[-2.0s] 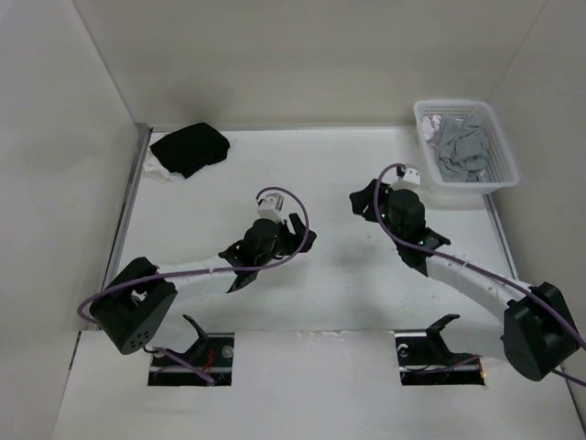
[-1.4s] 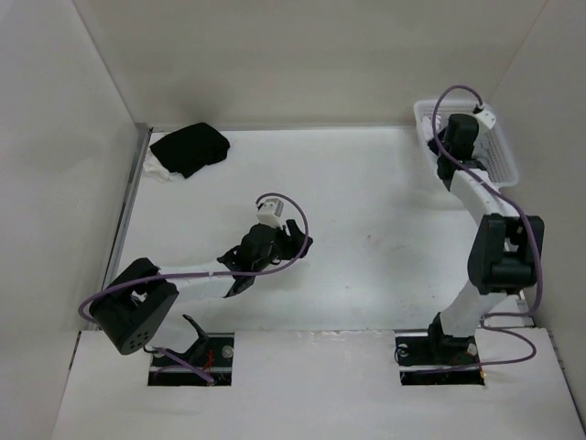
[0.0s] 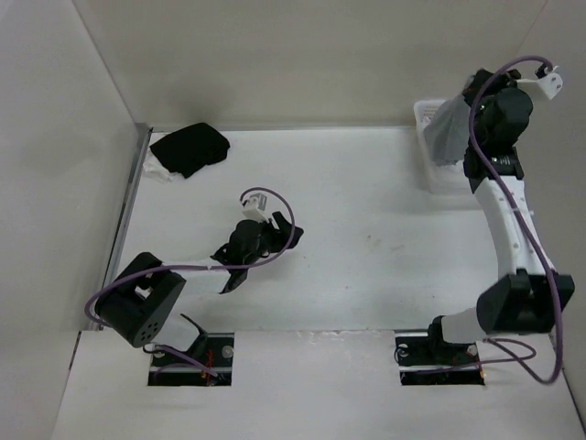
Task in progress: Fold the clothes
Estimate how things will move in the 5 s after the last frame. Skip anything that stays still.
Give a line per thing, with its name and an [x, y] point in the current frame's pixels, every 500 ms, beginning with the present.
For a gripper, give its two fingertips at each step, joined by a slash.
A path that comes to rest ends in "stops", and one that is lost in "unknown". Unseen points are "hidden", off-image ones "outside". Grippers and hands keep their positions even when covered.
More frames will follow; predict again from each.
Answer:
gray tank top: [451, 126] [377, 206] [314, 291] [320, 284] [316, 252] [300, 204] [294, 257] [302, 257] [302, 255] [308, 245] [307, 240]
robot's left gripper: [286, 231]/[301, 229] [246, 211]/[260, 203] [262, 258]/[275, 253] [278, 274]/[292, 273] [280, 283]/[283, 282] [266, 164]/[268, 163] [244, 188]/[248, 185] [223, 227]/[234, 221] [219, 270]/[231, 262] [243, 231]/[246, 230] [252, 184]/[262, 177]
robot's right gripper: [484, 71]/[484, 71] [412, 112]/[412, 112] [353, 235]/[353, 235] [358, 222]/[358, 222] [361, 218]/[361, 218] [364, 201]/[364, 201] [355, 251]/[355, 251] [368, 236]/[369, 237] [360, 249]/[360, 249] [339, 307]/[348, 308] [302, 298]/[302, 298]

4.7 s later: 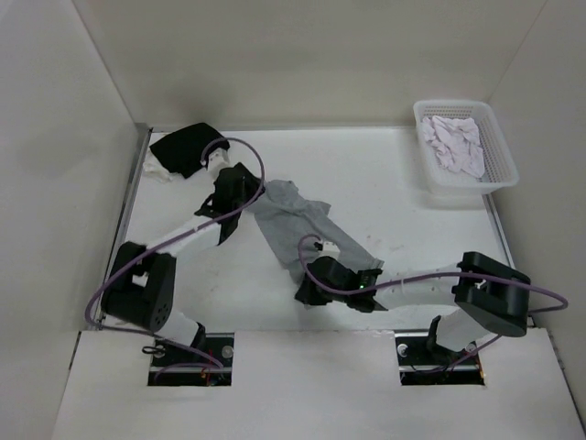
gray tank top: [308, 237] [306, 242] [306, 242] [306, 242] [298, 238] [268, 234] [258, 235] [273, 231] [295, 229] [306, 240] [307, 246]
robot's left gripper: [251, 189]/[261, 182] [285, 288]/[296, 286] [305, 296]/[315, 293] [305, 308]/[316, 303] [309, 300]/[312, 299] [227, 178]/[229, 176] [202, 189]/[204, 188] [206, 203]/[208, 201] [218, 237]/[220, 235] [219, 246]/[221, 244] [221, 243]/[222, 241]
robot's right gripper: [296, 295]/[297, 295] [325, 248]/[329, 249] [348, 248]/[353, 249] [352, 245]/[358, 247] [352, 244]/[358, 247] [345, 255]/[357, 258] [295, 283]/[308, 283] [288, 250]/[288, 250] [344, 192]/[344, 192] [356, 212]/[356, 212] [353, 205]/[361, 209]

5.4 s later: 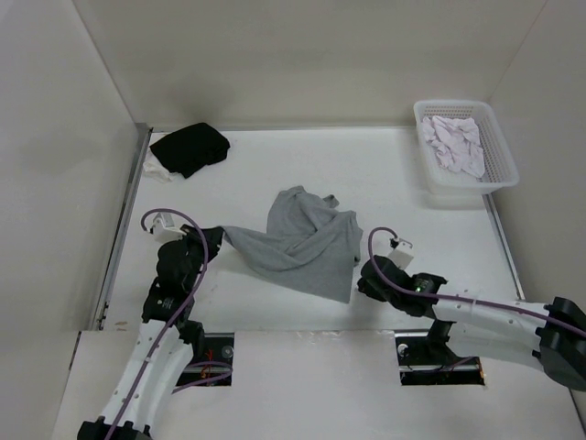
gray tank top: [305, 245] [303, 245] [303, 245] [303, 245] [299, 236] [294, 197] [287, 164] [281, 112] [287, 90] [285, 163] [277, 238]
robot's left gripper: [218, 229]/[220, 227] [220, 228]/[222, 227] [222, 231]/[224, 229] [222, 230]/[224, 228] [223, 225]/[224, 224] [158, 128]/[159, 127] [145, 69]/[147, 67] [182, 47]/[184, 44] [155, 25]/[157, 22] [190, 198]/[192, 196] [191, 254]/[193, 252]
robot's right gripper: [359, 281]/[367, 284] [344, 298]/[354, 301] [339, 295]/[346, 297] [340, 297]/[344, 298] [348, 285]/[348, 285] [442, 145]/[442, 145] [437, 48]/[437, 48] [388, 22]/[388, 22] [430, 7]/[430, 7] [373, 221]/[373, 221] [359, 296]/[359, 296]

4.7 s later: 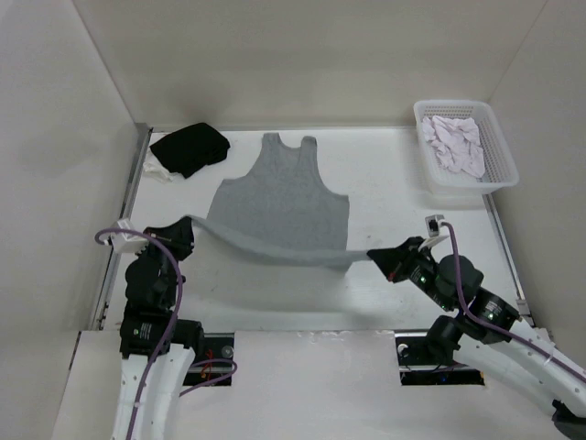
gray tank top: [280, 210] [274, 258] [274, 230] [274, 217] [275, 217] [275, 217] [275, 217] [275, 217] [290, 227] [288, 268] [287, 265]
robot's left gripper: [185, 218]/[187, 216] [189, 250]/[191, 248] [196, 189]/[197, 187] [209, 184]/[215, 174] [196, 258]/[202, 247] [196, 258]/[200, 250] [199, 257]/[200, 254] [199, 256]/[200, 254] [205, 211]/[206, 209] [164, 199]/[165, 199] [214, 203]/[215, 201]
robot's right gripper: [368, 250]/[368, 250] [356, 283]/[356, 283] [353, 178]/[353, 178] [347, 174]/[352, 177] [346, 242]/[350, 243] [348, 251]/[357, 254] [344, 255]/[350, 259] [347, 260]/[347, 260] [359, 239]/[359, 239] [423, 222]/[423, 222] [364, 206]/[364, 206]

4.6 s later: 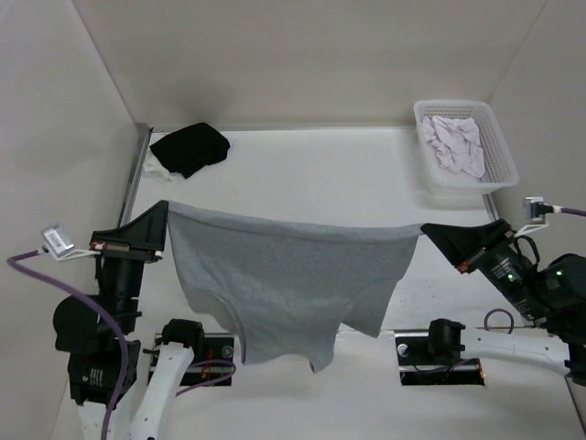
gray tank top: [287, 279] [287, 261] [287, 244] [288, 234] [291, 245] [289, 252] [288, 253] [288, 253] [294, 255] [312, 254] [298, 255]
robot's left gripper: [164, 199]/[165, 199] [214, 203]/[215, 201] [211, 180]/[212, 178] [204, 204]/[205, 202] [211, 250]/[212, 248] [191, 259]/[195, 251] [254, 250]/[259, 246] [241, 241]/[246, 236] [263, 242]/[269, 239] [282, 241]/[288, 238] [246, 228]/[252, 224]
robot's right gripper: [423, 222]/[423, 222] [364, 206]/[364, 206] [361, 170]/[361, 170] [371, 204]/[371, 204] [376, 238]/[376, 238] [372, 257]/[376, 260] [362, 244]/[368, 248] [356, 248]/[362, 253] [364, 252]/[364, 252] [371, 228]/[371, 228] [287, 231]/[287, 231]

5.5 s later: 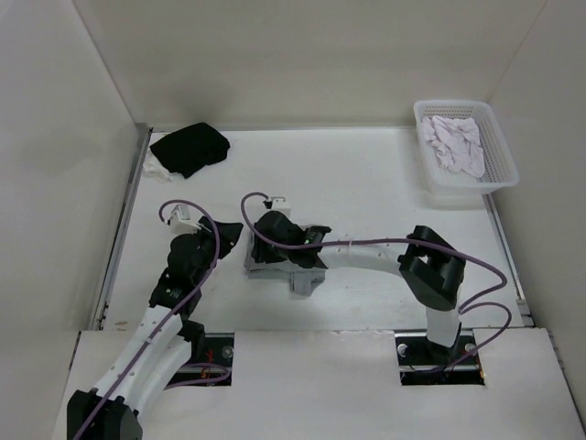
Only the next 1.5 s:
robot's left gripper: [234, 229]/[240, 224] [269, 246]/[277, 242] [260, 266]/[267, 262] [231, 241]/[248, 232]
robot's right gripper: [254, 253]/[265, 252] [299, 258]/[299, 258] [300, 268]/[302, 268] [323, 220]/[332, 222]

